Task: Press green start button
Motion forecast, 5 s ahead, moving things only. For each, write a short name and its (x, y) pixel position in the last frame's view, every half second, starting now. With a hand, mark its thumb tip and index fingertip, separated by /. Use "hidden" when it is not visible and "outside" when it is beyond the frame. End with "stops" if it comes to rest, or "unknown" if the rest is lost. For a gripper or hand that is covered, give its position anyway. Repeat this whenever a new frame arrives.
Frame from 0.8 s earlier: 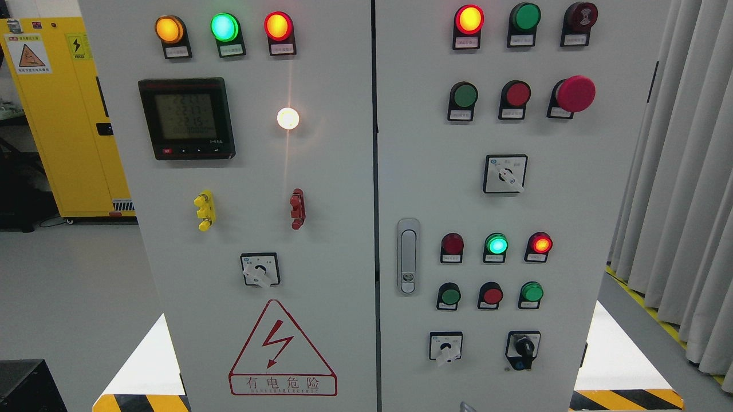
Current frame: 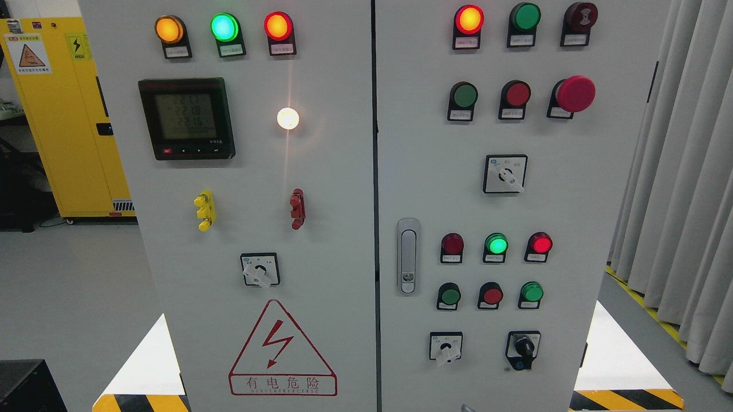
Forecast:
robot hand: outside outside outside (462, 395)/(455, 335) (471, 367)/(467, 309) (472, 356)/(467, 300) (465, 353)/(459, 299) (461, 351)/(455, 298) stops

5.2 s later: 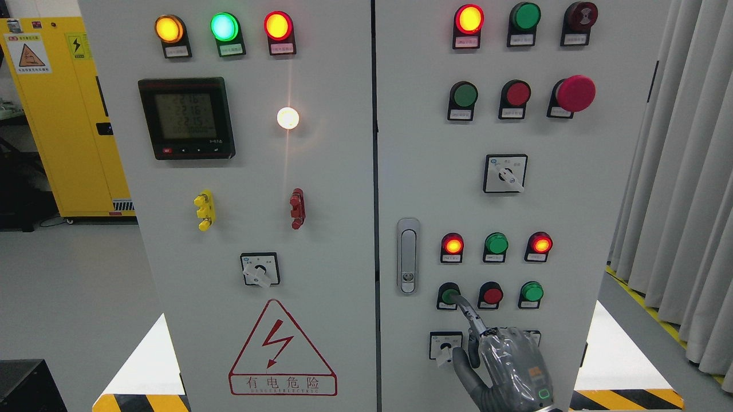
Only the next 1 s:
robot hand: (457, 349)/(451, 296) (452, 355)/(451, 299) (463, 354)/(460, 312)

